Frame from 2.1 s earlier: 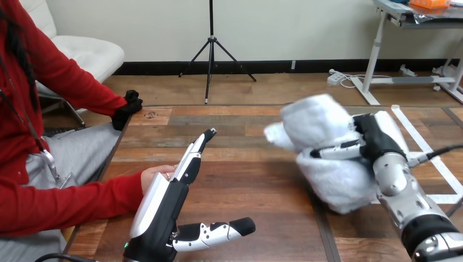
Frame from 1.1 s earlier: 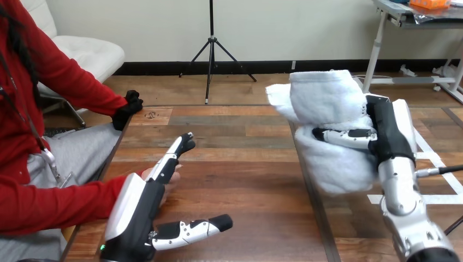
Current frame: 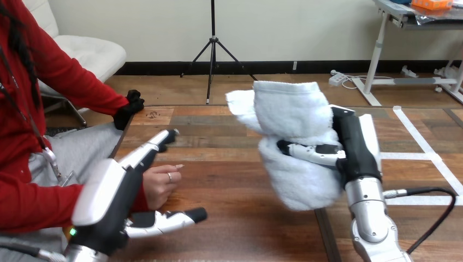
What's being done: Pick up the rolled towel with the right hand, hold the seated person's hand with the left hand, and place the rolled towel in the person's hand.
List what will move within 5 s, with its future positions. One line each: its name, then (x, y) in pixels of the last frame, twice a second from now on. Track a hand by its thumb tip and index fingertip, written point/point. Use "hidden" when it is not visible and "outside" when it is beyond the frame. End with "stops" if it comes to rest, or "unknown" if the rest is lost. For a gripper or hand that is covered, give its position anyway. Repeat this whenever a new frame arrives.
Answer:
white rolled towel: (294, 143) (286, 147) (280, 153) (280, 160) (279, 157) (278, 148) (281, 146) (284, 148) (287, 148) (290, 147) (293, 145)
left robot hand: (205, 214)/(176, 132) (195, 207)/(168, 122) (183, 204)/(160, 114) (170, 208)/(151, 122) (160, 215)/(144, 133) (153, 224)/(139, 147) (147, 230)/(134, 156) (143, 230)/(131, 160) (142, 227)/(132, 160) (142, 224)/(133, 157) (140, 221)/(133, 160)
right robot hand: (278, 145)/(296, 123) (269, 150)/(287, 127) (263, 156)/(280, 132) (263, 163)/(281, 138) (262, 160)/(282, 135) (261, 152)/(285, 127) (263, 150)/(289, 125) (266, 151)/(292, 127) (269, 152)/(296, 127) (271, 151)/(300, 127) (274, 149)/(304, 125)
person's bare hand (right in image): (182, 166)/(179, 175) (183, 166)/(180, 175) (184, 166)/(181, 176) (184, 168)/(181, 178) (183, 171)/(181, 180) (183, 173)/(181, 182) (183, 175)/(181, 184) (184, 178)/(178, 181) (187, 183)/(175, 177) (193, 189)/(179, 179) (198, 193)/(184, 180)

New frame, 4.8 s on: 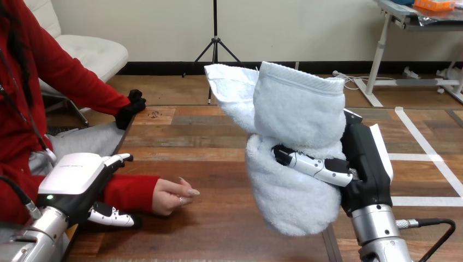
white rolled towel: (292, 145) (294, 144) (296, 141) (297, 139) (297, 139) (297, 139) (297, 138) (294, 139) (287, 145) (279, 157) (272, 173)
left robot hand: (142, 222)/(132, 157) (137, 218)/(134, 164) (135, 216)/(136, 170) (135, 215)/(136, 173) (135, 215)/(133, 174) (135, 215)/(131, 174) (137, 217)/(132, 174) (138, 219)/(132, 175) (141, 221)/(134, 175) (144, 223)/(137, 176) (145, 224)/(138, 176)
right robot hand: (273, 150)/(302, 125) (276, 149)/(305, 124) (277, 147)/(308, 121) (278, 145)/(309, 119) (278, 145)/(309, 119) (278, 145)/(309, 119) (277, 144)/(309, 119) (275, 144)/(306, 120) (269, 150)/(297, 126) (262, 161)/(286, 138) (256, 175)/(277, 152)
person's bare hand (right in image): (198, 193)/(183, 180) (200, 194)/(185, 180) (201, 194)/(187, 180) (203, 193)/(188, 180) (203, 192)/(188, 180) (204, 191)/(189, 179) (205, 191)/(189, 181) (202, 186)/(194, 188) (202, 186)/(200, 195) (205, 191)/(204, 200) (206, 193)/(205, 203)

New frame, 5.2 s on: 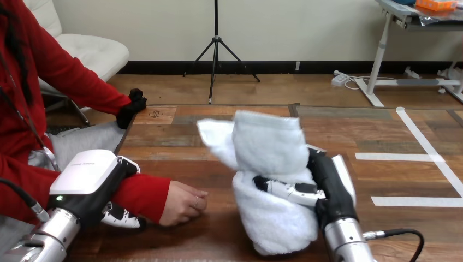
white rolled towel: (269, 179) (264, 179) (258, 177) (251, 177) (246, 177) (244, 177) (241, 177) (241, 175) (242, 166) (244, 159) (246, 155)
left robot hand: (145, 224)/(138, 176) (148, 221)/(140, 174) (150, 218)/(143, 171) (152, 217)/(143, 170) (154, 215)/(145, 168) (158, 210)/(149, 163) (165, 203)/(155, 155) (170, 197)/(161, 148) (177, 188)/(167, 138) (182, 183)/(172, 132) (187, 181)/(177, 129)
right robot hand: (254, 180)/(273, 157) (249, 179)/(268, 156) (242, 176)/(260, 153) (235, 177)/(253, 154) (230, 177)/(248, 154) (228, 178)/(245, 154) (227, 179)/(243, 154) (225, 178)/(242, 152) (224, 170)/(244, 145) (226, 165)/(247, 139) (230, 162)/(250, 134)
person's bare hand (right in image): (206, 193)/(205, 203) (207, 192)/(206, 202) (211, 190)/(208, 199) (212, 191)/(221, 206) (213, 189)/(229, 202) (214, 180)/(235, 182) (218, 166)/(245, 161) (227, 153)/(257, 145) (235, 141)/(266, 132) (240, 133)/(271, 124) (245, 128)/(277, 119)

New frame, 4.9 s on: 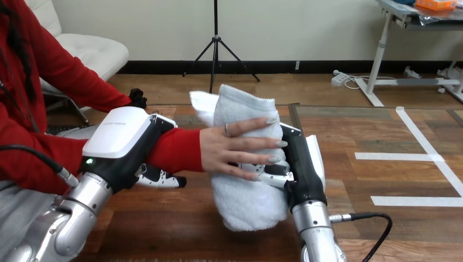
white rolled towel: (246, 156) (247, 149) (248, 149) (245, 145) (241, 142) (238, 138) (238, 136) (237, 133) stops
left robot hand: (186, 182)/(176, 130) (190, 176)/(179, 124) (191, 175)/(181, 122) (196, 172)/(184, 117) (200, 169)/(186, 111) (205, 166)/(189, 106) (207, 163)/(197, 89) (208, 159)/(205, 73) (209, 156)/(207, 65) (209, 155)/(205, 63) (210, 154)/(204, 60)
right robot hand: (229, 163)/(250, 135) (232, 157)/(252, 130) (234, 157)/(253, 130) (228, 159)/(251, 127) (223, 160)/(248, 125) (217, 162)/(246, 123) (218, 159)/(250, 121) (219, 155)/(254, 119) (220, 151)/(257, 117) (219, 148)/(259, 117) (220, 142)/(261, 115)
person's bare hand (right in image): (244, 130)/(276, 120) (247, 123)/(281, 114) (250, 123)/(283, 114) (251, 123)/(284, 117) (252, 123)/(285, 119) (253, 122)/(286, 121) (253, 116)/(285, 117) (252, 110)/(285, 113) (252, 106)/(284, 109) (250, 103)/(281, 106) (244, 99)/(275, 99)

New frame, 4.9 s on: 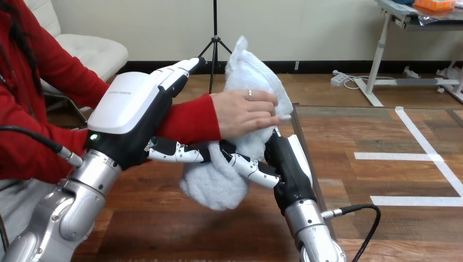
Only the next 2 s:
white rolled towel: (236, 132) (233, 133) (230, 136) (224, 148) (207, 156)
left robot hand: (210, 154)/(205, 61) (211, 153)/(203, 57) (211, 158)/(198, 58) (217, 165)/(197, 62) (237, 168)/(208, 55)
right robot hand: (220, 143)/(261, 116) (220, 139)/(263, 114) (218, 140)/(260, 113) (218, 151)/(256, 110) (221, 163)/(256, 119)
person's bare hand (right in image): (246, 99)/(277, 101) (237, 96)/(268, 94) (228, 97)/(257, 91) (212, 105)/(237, 99) (192, 113)/(203, 105)

